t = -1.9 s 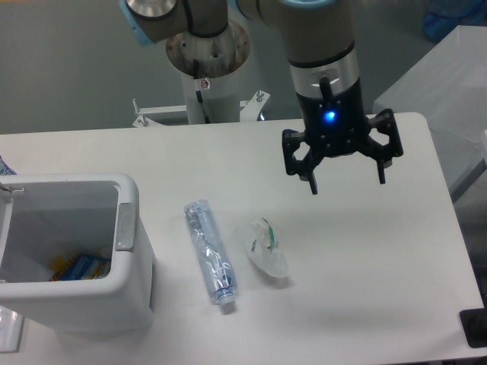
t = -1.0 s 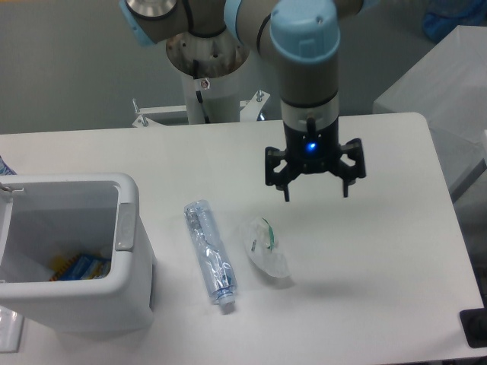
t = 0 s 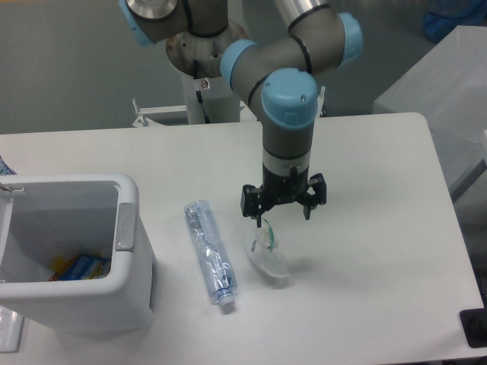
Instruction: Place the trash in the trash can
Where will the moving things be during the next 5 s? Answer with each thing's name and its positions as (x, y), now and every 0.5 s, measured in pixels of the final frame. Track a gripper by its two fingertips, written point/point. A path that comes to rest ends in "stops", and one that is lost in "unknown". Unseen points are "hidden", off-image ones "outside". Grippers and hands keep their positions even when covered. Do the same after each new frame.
white plastic wrapper: (266, 249) (266, 249) (266, 250) (270, 256) (265, 267) (280, 260) (246, 252) (119, 234) (41, 225) (70, 259) (68, 269)
gripper: (305, 216)/(261, 222) (290, 231)/(248, 238) (285, 235)/(247, 240) (270, 241)/(262, 242) (268, 244)/(268, 244) (290, 237)/(290, 237) (270, 223)/(270, 223) (136, 203)/(136, 203) (52, 195)/(47, 193) (78, 202)/(24, 177) (173, 220)/(110, 208)

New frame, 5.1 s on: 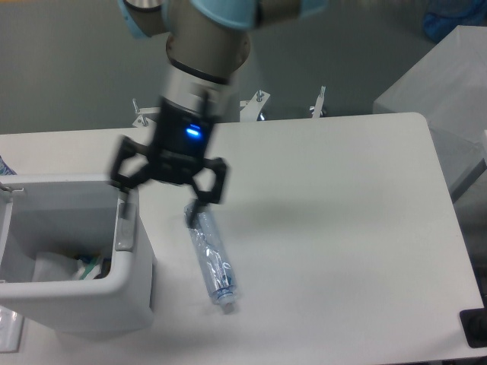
clear plastic bottle: (211, 254) (211, 254) (211, 254) (211, 254) (211, 254) (211, 254) (211, 254) (210, 254) (213, 255) (223, 257) (255, 261)
gripper: (189, 224)/(128, 215) (275, 249)/(229, 257) (283, 274)/(243, 288) (264, 290)/(225, 303) (252, 297)/(213, 310) (248, 300)/(210, 312) (241, 302)/(214, 311) (237, 302)/(217, 309) (235, 303)/(219, 308) (244, 307)/(230, 311) (292, 314)/(273, 319)

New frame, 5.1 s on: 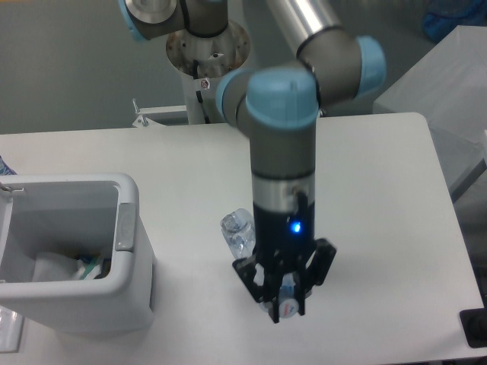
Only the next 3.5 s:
clear plastic bottle: (259, 262) (250, 234) (178, 219) (55, 209) (46, 228) (66, 255) (97, 242) (98, 242)
gripper: (297, 312)/(278, 317) (287, 269)/(262, 273) (207, 248)/(179, 247) (49, 247)/(17, 240) (27, 259)/outside (47, 263)/outside (193, 265)/(116, 254) (290, 234)/(222, 226)

